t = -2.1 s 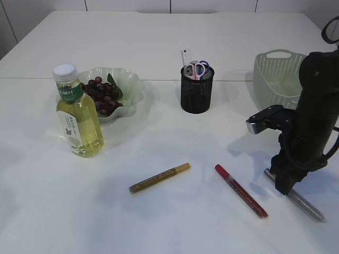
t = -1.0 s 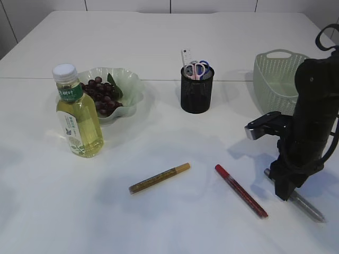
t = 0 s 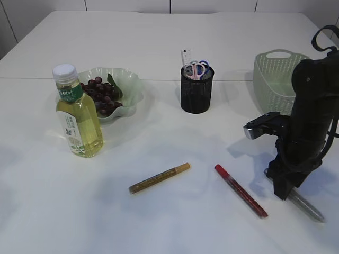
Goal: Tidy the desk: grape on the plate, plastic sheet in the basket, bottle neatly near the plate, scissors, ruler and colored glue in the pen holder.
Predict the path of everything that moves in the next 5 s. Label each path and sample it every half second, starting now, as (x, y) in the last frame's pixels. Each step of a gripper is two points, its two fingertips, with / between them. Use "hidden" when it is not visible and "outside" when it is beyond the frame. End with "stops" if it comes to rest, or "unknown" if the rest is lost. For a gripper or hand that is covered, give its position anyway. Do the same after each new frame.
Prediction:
silver glitter glue pen: (295, 195) (295, 195) (295, 195) (295, 195) (294, 195) (293, 192) (261, 152) (235, 107) (218, 46) (208, 40) (204, 41)
robot's right gripper: (279, 198)/(292, 187) (280, 197)/(290, 188) (281, 196)/(289, 189) (281, 195)/(288, 189) (282, 194)/(288, 190) (284, 191)/(288, 189) (252, 148)/(257, 147) (225, 103)/(229, 102) (215, 42)/(220, 42) (205, 30)/(209, 30) (202, 35)/(207, 35)

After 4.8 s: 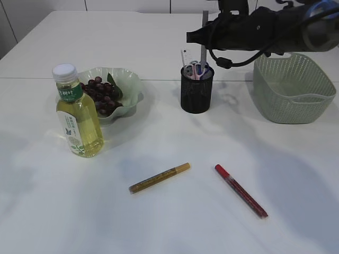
silver glitter glue pen: (204, 42) (204, 41) (204, 43) (198, 58) (193, 81) (191, 86) stops
robot's right gripper: (202, 36)/(206, 35) (202, 35)/(207, 34) (202, 35)/(207, 35) (196, 37)/(205, 36) (193, 48)/(205, 46) (211, 100)/(224, 98) (230, 124)/(244, 122) (239, 165)/(253, 159) (233, 186)/(244, 177) (225, 189)/(236, 181) (226, 192)/(237, 184)

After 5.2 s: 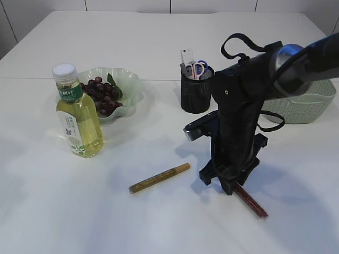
red glitter glue pen: (241, 191) (239, 190) (236, 189) (234, 188) (230, 186) (226, 158) (199, 92) (195, 38) (198, 34) (196, 57) (194, 86)
robot's right gripper: (226, 192)/(237, 184) (227, 191)/(235, 184) (227, 191)/(234, 185) (223, 187)/(229, 183) (218, 184)/(224, 180) (215, 155)/(221, 152) (191, 91)/(197, 89) (190, 21)/(197, 19) (194, 28)/(200, 27) (193, 33)/(199, 32) (191, 40)/(203, 37)

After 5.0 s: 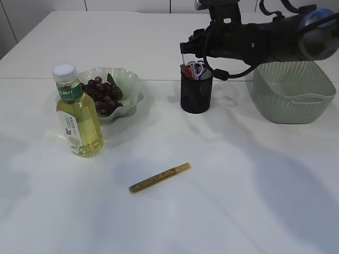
robot's left gripper: outside outside outside (20, 118)/(42, 130) (94, 117)/(112, 131) (147, 147)/(161, 161) (153, 169)/(165, 184) (156, 173)/(167, 187) (162, 167)/(173, 180) (162, 171)/(172, 184) (162, 172)/(172, 185)
robot's right gripper: (191, 42)/(203, 39) (201, 57)/(214, 56) (216, 111)/(231, 110) (235, 78)/(252, 80) (331, 92)/outside (326, 145)/outside stops

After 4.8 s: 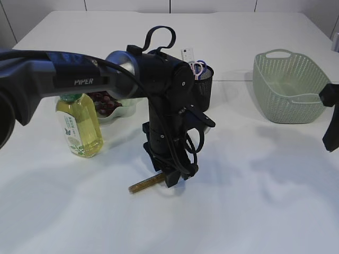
gold glitter glue pen: (159, 178) (159, 178) (159, 178) (159, 179) (160, 181) (162, 172) (164, 162) (168, 145) (180, 96) (198, 47) (200, 30)
robot's left gripper: (162, 172)/(172, 185) (162, 173)/(172, 185) (162, 174)/(171, 184) (163, 175)/(170, 183) (163, 178)/(168, 184) (163, 181)/(165, 183) (169, 159)/(171, 161) (171, 150)/(174, 151) (178, 114)/(181, 115) (207, 38)/(211, 39) (204, 28)/(208, 28)

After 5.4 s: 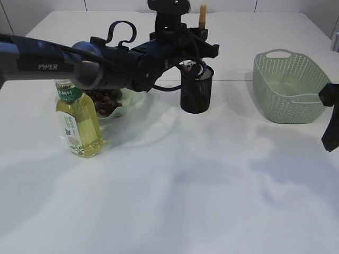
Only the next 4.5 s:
gold glitter glue pen: (201, 37) (201, 44) (199, 72) (199, 85) stops
robot's left gripper: (203, 35)/(207, 36) (202, 40)/(207, 40) (196, 40)/(207, 41) (181, 31)/(194, 32) (85, 12)/(113, 17) outside outside outside stops
robot's right gripper: (327, 145)/outside (327, 145)/outside (327, 145)/outside (324, 144)/outside (324, 139)/outside outside outside stops

